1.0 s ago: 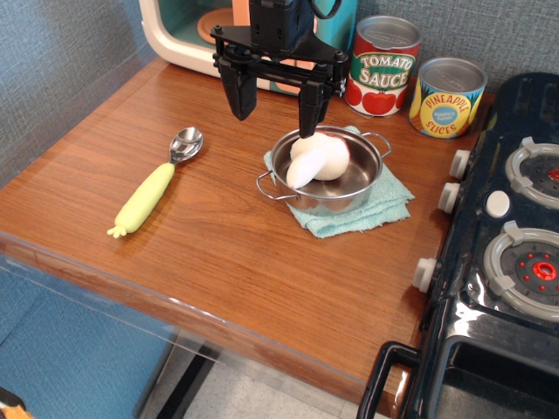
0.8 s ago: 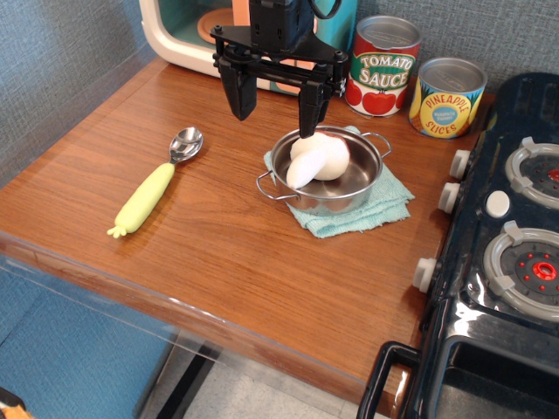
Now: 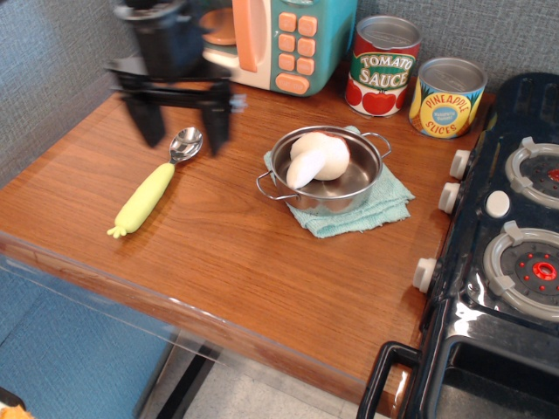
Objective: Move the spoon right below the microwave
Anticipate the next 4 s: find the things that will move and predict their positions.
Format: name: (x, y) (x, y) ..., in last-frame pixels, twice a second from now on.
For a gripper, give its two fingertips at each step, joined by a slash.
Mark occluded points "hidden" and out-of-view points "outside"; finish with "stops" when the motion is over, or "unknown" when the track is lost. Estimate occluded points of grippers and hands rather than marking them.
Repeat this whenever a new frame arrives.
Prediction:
spoon with light green handle: (155, 183) (155, 183) (155, 183) (151, 179) (146, 175) (139, 124) (134, 121) stops
black robot gripper: (153, 145)/(217, 153) (109, 175)/(166, 187) (102, 206)/(155, 217) (109, 200)/(151, 210) (116, 194)/(147, 203) (110, 141)/(139, 152) (107, 137)/(134, 146) (88, 136)/(131, 148) (72, 112)/(119, 122)

